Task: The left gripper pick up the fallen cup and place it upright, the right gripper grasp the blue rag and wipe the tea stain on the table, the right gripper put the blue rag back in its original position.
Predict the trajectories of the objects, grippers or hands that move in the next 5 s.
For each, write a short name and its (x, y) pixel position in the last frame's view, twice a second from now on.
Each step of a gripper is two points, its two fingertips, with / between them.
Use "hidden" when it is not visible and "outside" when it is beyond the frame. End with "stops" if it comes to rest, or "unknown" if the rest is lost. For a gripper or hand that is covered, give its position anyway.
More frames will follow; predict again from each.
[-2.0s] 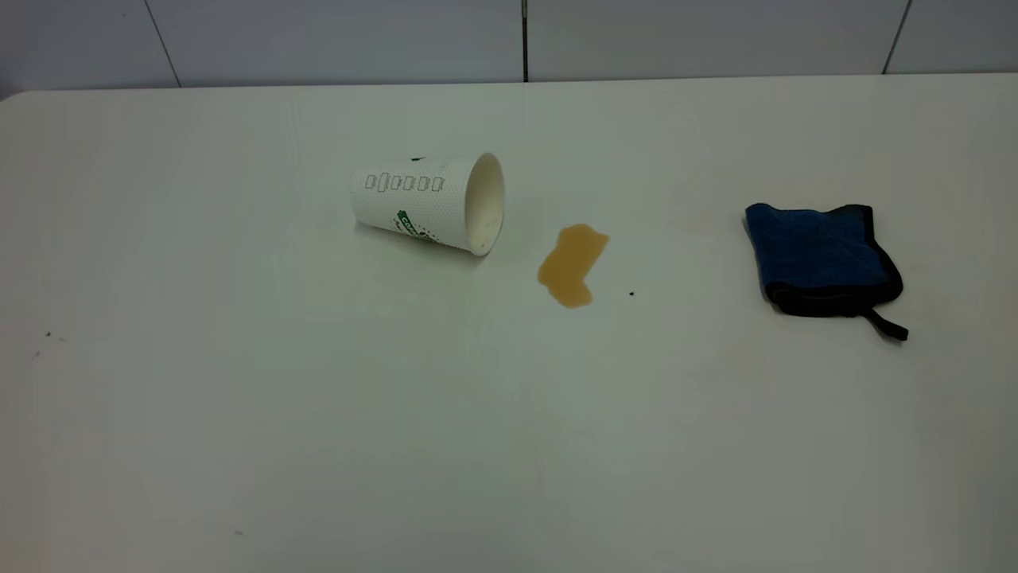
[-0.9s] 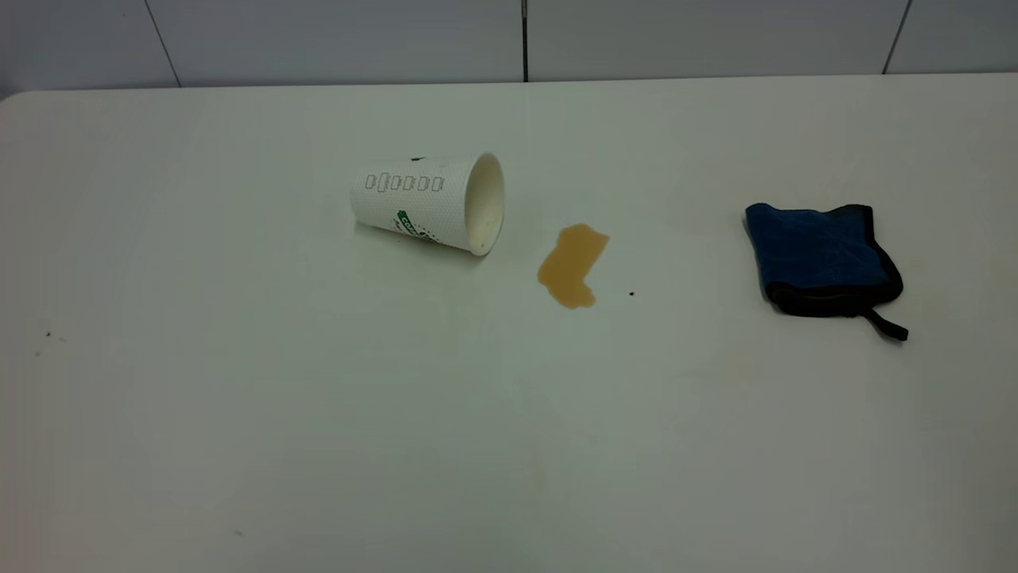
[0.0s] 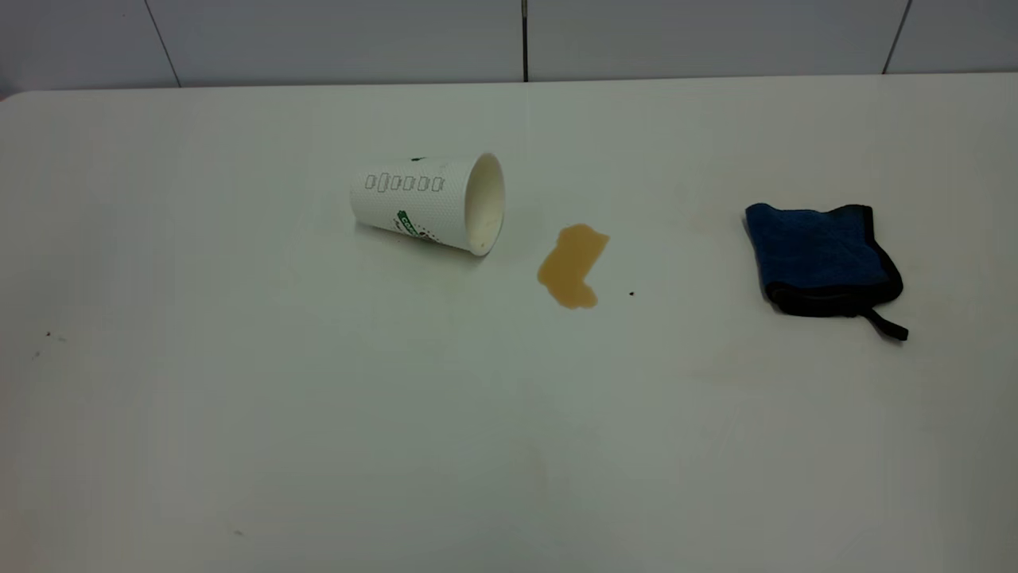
white paper cup: (431, 202) (431, 202) (431, 202) (431, 202) (431, 202) (429, 202) (421, 201) (409, 200) (409, 192) (416, 171) (424, 150)
robot's left gripper: outside outside (433, 70)/(492, 114) (504, 89)/(561, 133) (456, 111)/(510, 152) (470, 118)/(524, 156) (449, 153)/(499, 192) (428, 148)/(471, 181) (412, 148)/(451, 178) (418, 102)/(418, 102) (378, 93)/(379, 94)

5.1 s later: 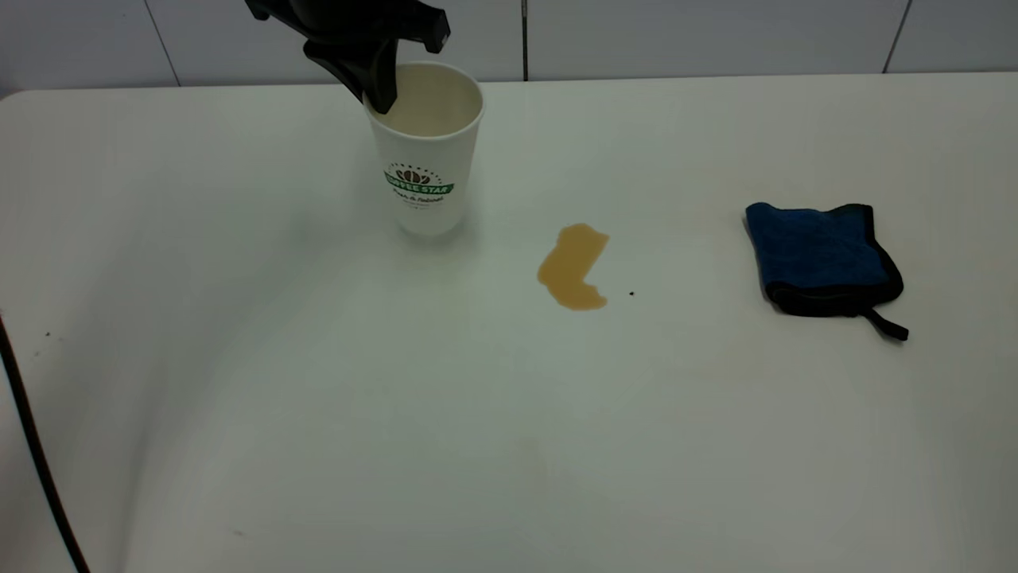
white paper cup: (425, 146) (439, 183) (441, 193) stops
robot's left gripper: (386, 99)/(386, 99) (401, 142)/(402, 143) (384, 147)/(423, 154) outside outside outside/(16, 111) outside outside outside outside outside

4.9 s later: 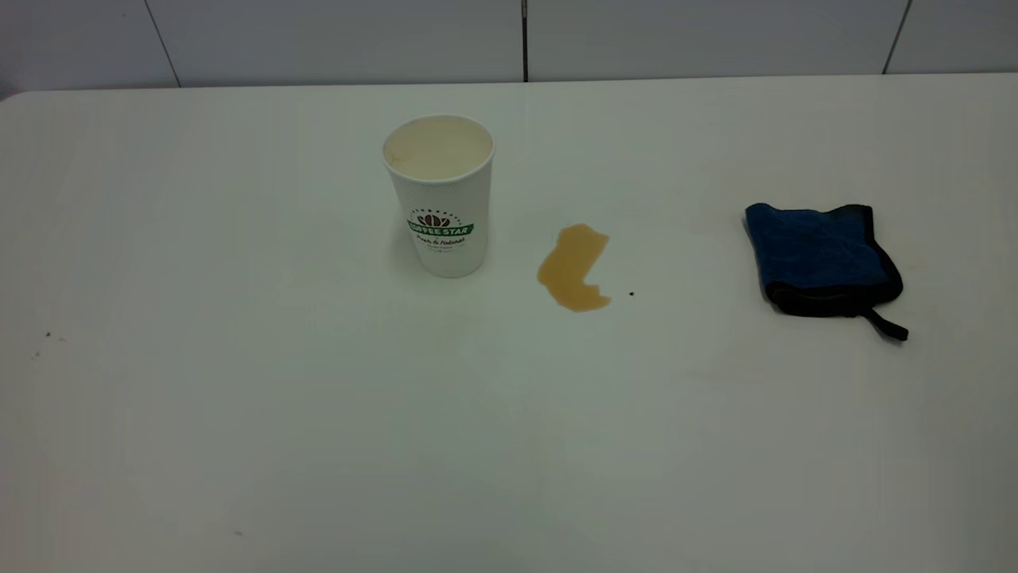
blue rag with black trim: (822, 261) (822, 261) (822, 261) (822, 261) (821, 261) (657, 209) (614, 239) (601, 310) (677, 270) (615, 305) (642, 346)
robot's right gripper: outside outside (857, 204)/(934, 199) (780, 244)/(840, 239) (802, 256)/(810, 254) (651, 184)/(655, 183) (597, 238)/(600, 236) (570, 333)/(573, 331) (682, 235)/(686, 233) (552, 312)/(556, 311) (730, 309)/(734, 307)

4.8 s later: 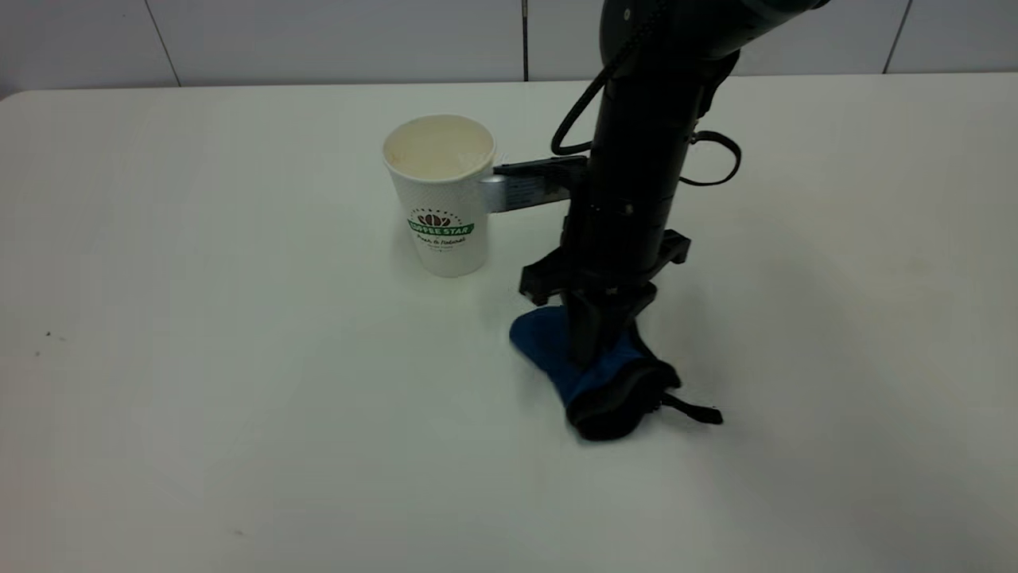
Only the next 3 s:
blue rag with black trim: (598, 369) (690, 321) (781, 272) (818, 253) stops
robot's right gripper: (586, 352)/(590, 351) (823, 261)/(828, 259) (801, 183)/(852, 171) outside outside outside outside

